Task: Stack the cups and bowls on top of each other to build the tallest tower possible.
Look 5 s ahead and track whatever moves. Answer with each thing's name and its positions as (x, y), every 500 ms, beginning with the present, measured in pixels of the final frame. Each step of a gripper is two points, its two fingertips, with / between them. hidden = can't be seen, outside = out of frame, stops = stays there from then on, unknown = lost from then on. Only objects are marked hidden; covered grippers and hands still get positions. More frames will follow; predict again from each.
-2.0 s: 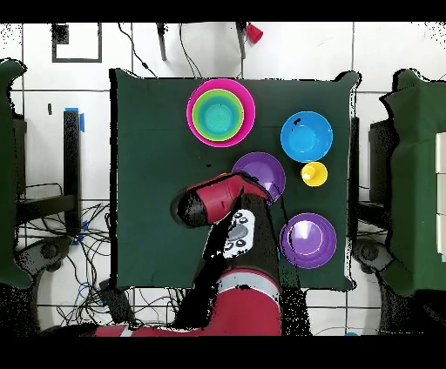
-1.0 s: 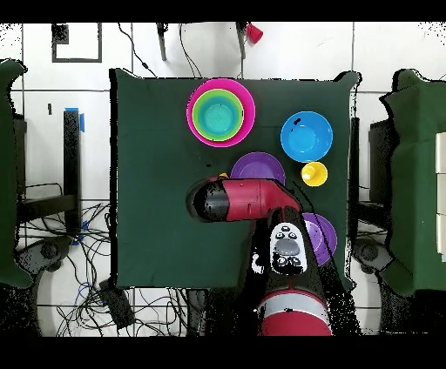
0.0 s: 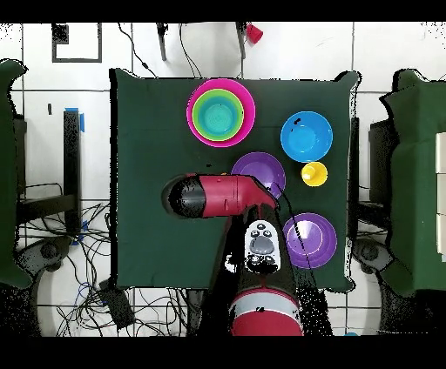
gripper: (202, 182)/(215, 183) (204, 184)/(217, 185) (211, 183)/(224, 184) (214, 179)/(227, 181) (214, 180)/(227, 181) (212, 185)/(225, 187) (213, 186)/(226, 188) (212, 186)/(225, 188) (207, 184)/(220, 185) (204, 181)/(218, 182) (206, 169)/(219, 170)

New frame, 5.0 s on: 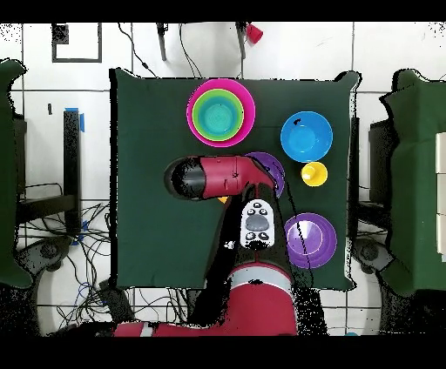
gripper: (206, 169)/(219, 170) (207, 162)/(220, 163) (205, 161)/(218, 161) (203, 162)/(216, 162) (209, 166)/(221, 166) (219, 167)/(230, 165) (234, 163)/(243, 162) (238, 164)/(248, 164) (238, 166)/(247, 166) (236, 171)/(246, 172) (232, 173)/(243, 175)

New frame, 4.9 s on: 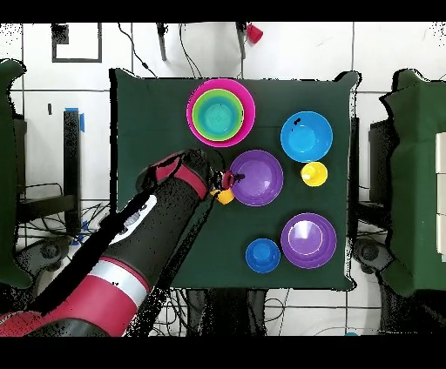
orange cup: (222, 190) (222, 190) (222, 191) (218, 196) hidden hidden hidden hidden (209, 212) stops
gripper: (232, 173)/(243, 175) (227, 175)/(237, 178) (223, 181)/(234, 186) (214, 185)/(225, 191) (206, 189)/(216, 195) (204, 189)/(214, 195) (196, 192)/(206, 199) (193, 202)/(203, 210) (198, 206)/(208, 212) (205, 207)/(215, 211) (216, 210)/(226, 214)

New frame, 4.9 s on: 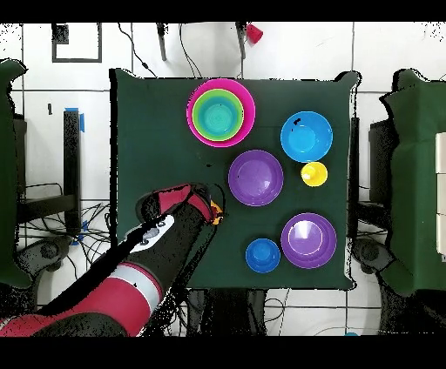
orange cup: (210, 212) (211, 212) (218, 208) (222, 208) (224, 207) hidden hidden hidden hidden hidden hidden
purple bowl: (256, 178) (256, 178) (266, 167) (270, 168) stops
gripper: (214, 209)/(225, 213) (221, 203)/(231, 207) (234, 181)/(245, 187) (239, 186)/(239, 186) (227, 184)/(227, 184) (221, 182)/(231, 186) (220, 184)/(232, 188) (220, 187)/(231, 191) (219, 188)/(231, 193) (219, 190)/(231, 195) (222, 197)/(233, 202)

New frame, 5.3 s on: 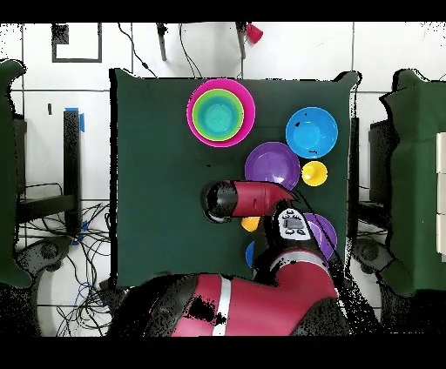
gripper: (224, 199)/(234, 205) (222, 198)/(233, 204) (220, 193)/(231, 198) (221, 193)/(233, 198) (222, 189)/(233, 194) (232, 188)/(243, 194) (236, 189)/(247, 194) (231, 187)/(242, 192) (231, 187)/(243, 192) (234, 185)/(246, 190) (236, 184)/(248, 189)

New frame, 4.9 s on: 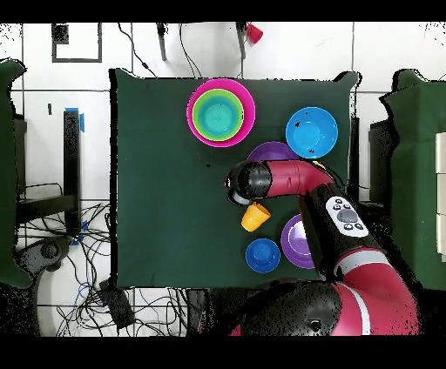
gripper: (236, 183)/(247, 188) (238, 188)/(250, 193) (239, 194)/(251, 200) (242, 197)/(254, 202) (245, 201)/(257, 204) (246, 200)/(258, 204) (246, 200)/(258, 204) (253, 193)/(265, 197) (260, 186)/(273, 190) (249, 180)/(262, 184) (234, 169)/(248, 172)

